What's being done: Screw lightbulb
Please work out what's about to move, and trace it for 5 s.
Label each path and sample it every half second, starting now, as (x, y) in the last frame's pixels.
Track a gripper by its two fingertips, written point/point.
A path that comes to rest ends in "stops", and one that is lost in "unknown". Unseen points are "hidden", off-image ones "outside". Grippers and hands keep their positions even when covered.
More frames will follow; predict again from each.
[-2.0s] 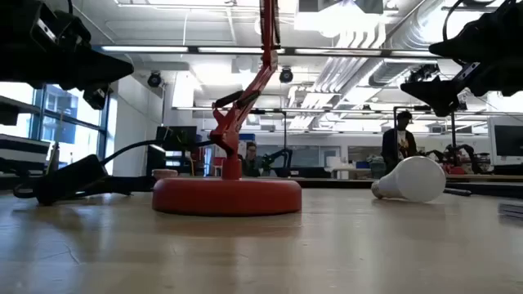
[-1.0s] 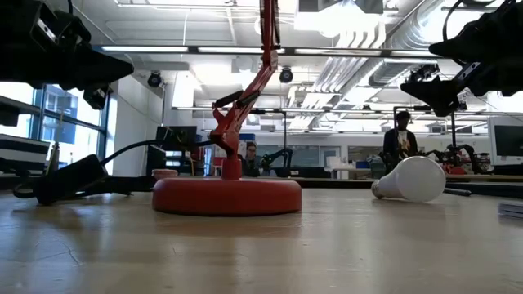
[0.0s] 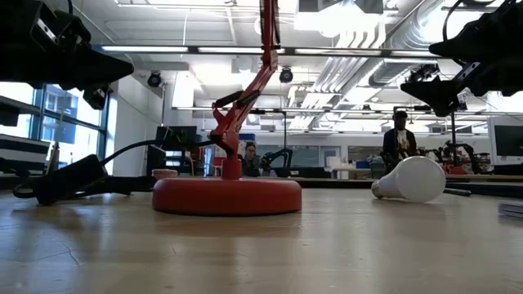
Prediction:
red desk lamp: (241, 114) (241, 114) (241, 114) (241, 114) (241, 114) (241, 114) (241, 114) (241, 114) (241, 114) (241, 114) (216, 105)
robot's left gripper: (134, 70)/(134, 70) (134, 70)/(134, 70) (134, 70)/(133, 70) (134, 70)/(134, 70) (134, 70)/(134, 70) (134, 26)/(134, 26) (142, 31)/(142, 31) (158, 41)/(152, 12) (202, 109)/(213, 61) (224, 104)/(248, 74) (241, 128)/(270, 104)
robot's right gripper: (428, 52)/(401, 88) (428, 52)/(401, 87) outside/(406, 3) outside outside outside outside outside outside outside outside

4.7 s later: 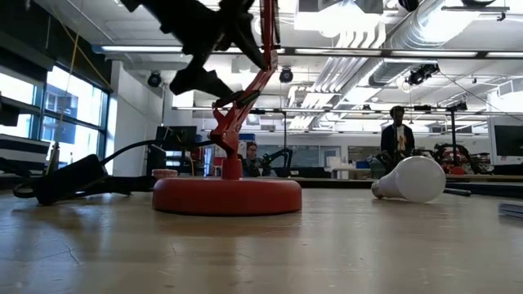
red desk lamp: (241, 114) (199, 99) (156, 84) (122, 74) (120, 85) (119, 96) (121, 59) (126, 61) (129, 62) (129, 74) (134, 89)
robot's left gripper: (240, 103)/(266, 74) (244, 123)/(267, 106) (240, 107)/(244, 104) (201, 66)/(202, 59) (193, 116)/(195, 109) (192, 111)/(194, 104) (194, 65)/(195, 56) (207, 67)/(208, 58) (209, 61)/(209, 52) (209, 69)/(210, 47) (199, 64)/(199, 42)
robot's right gripper: outside outside outside outside outside (340, 18)/(345, 41) (291, 12)/(290, 46) outside/(265, 33) (264, 17)/(263, 34) (266, 17)/(266, 20) (274, 17)/(273, 21)

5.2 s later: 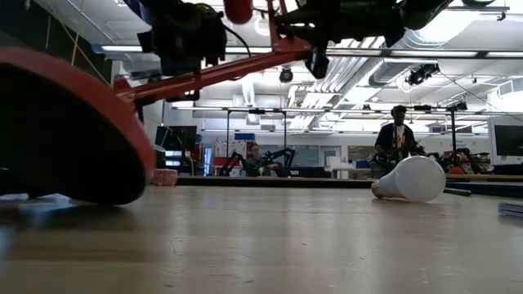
red desk lamp: (137, 95) (142, 102) (140, 116) (144, 136) (150, 144) (154, 147) (154, 147) (154, 147) (159, 147) (150, 147) (144, 148)
robot's left gripper: (190, 56)/(189, 36) (190, 67)/(189, 50) (159, 112)/(157, 96) (169, 120)/(167, 103) (170, 119)/(168, 103) (190, 95)/(188, 79) (237, 152)/(237, 152) (267, 185)/(267, 185) (238, 200)/(238, 200) (182, 203)/(182, 203) (143, 165)/(143, 165)
robot's right gripper: (276, 23)/(276, 27) (289, 76)/(290, 79) (287, 125)/(289, 128) (286, 159)/(293, 167) (281, 147)/(301, 171) (313, 111)/(330, 132) (335, 81)/(350, 102) (360, 66)/(375, 88) (362, 64)/(377, 86) (366, 66)/(380, 88) (364, 68)/(379, 88)

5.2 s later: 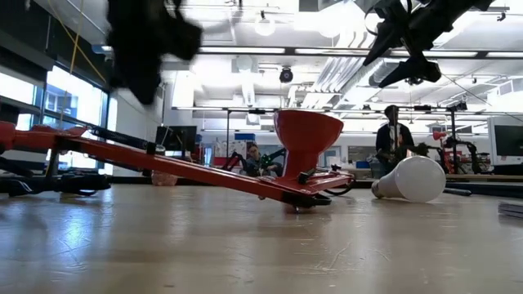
red desk lamp: (143, 149) (143, 149) (148, 149) (195, 149) (195, 149) (195, 149) (195, 151) (195, 154) stops
robot's left gripper: (144, 102)/(144, 102) outside outside (34, 111)/(34, 111) (136, 63)/(136, 63) (132, 58)/(132, 58) (89, 89)/(89, 89) (65, 98)/(65, 98) (145, 70)/(145, 70) (173, 87)/(173, 87) (100, 148)/(100, 148)
robot's right gripper: (363, 67)/(378, 88) (366, 70)/(381, 90) (366, 70)/(381, 90) (364, 69)/(379, 89) (362, 67)/(376, 87) (362, 67)/(377, 87) (363, 68)/(377, 88) (363, 70)/(378, 89) (349, 91)/(363, 106) (333, 141)/(333, 141) (326, 135)/(326, 135)

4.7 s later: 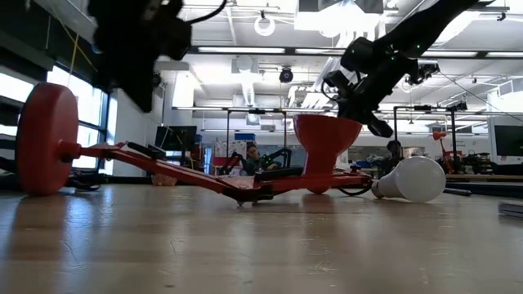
red desk lamp: (192, 154) (190, 155) (190, 155) (211, 154) (232, 154) (247, 154) stops
robot's left gripper: (147, 111)/(147, 111) (104, 181)/(104, 181) (102, 190)/(102, 190) (107, 187)/(107, 187) (122, 184)/(122, 184) (143, 183)/(143, 183) (127, 184)/(127, 184) (120, 185)/(120, 185) stops
robot's right gripper: (330, 137)/(330, 137) (326, 135)/(326, 135) (328, 133)/(328, 133) (336, 129)/(336, 129) (343, 119)/(343, 119) (357, 120)/(357, 120) (339, 16)/(339, 16) outside (375, 32)/(367, 52) (433, 112)/(451, 126) (407, 125)/(428, 141)

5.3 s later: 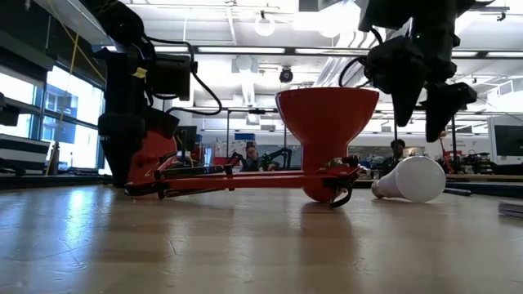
red desk lamp: (249, 154) (249, 154) (249, 154) (248, 148) (247, 142) (233, 150) stops
white lightbulb: (411, 180) (411, 180) (411, 180) (407, 180) (403, 180) (406, 180) (406, 180) (405, 180) (394, 141) (355, 57) hidden
robot's left gripper: (121, 186)/(121, 186) (121, 186)/(121, 186) (121, 186)/(121, 186) (123, 186)/(123, 186) (121, 185)/(121, 185) (117, 187)/(117, 187) (107, 194)/(107, 194) (107, 194)/(107, 194) (113, 167)/(113, 167) (210, 48)/(211, 43) outside
robot's right gripper: (402, 126)/(430, 141) (405, 124)/(435, 140) (380, 119)/(410, 138) (404, 161)/(435, 169) (397, 179)/(428, 185) (396, 163)/(422, 171) (396, 168)/(425, 173) (401, 188)/(426, 188) (419, 162)/(435, 161) (350, 51)/(359, 71) outside

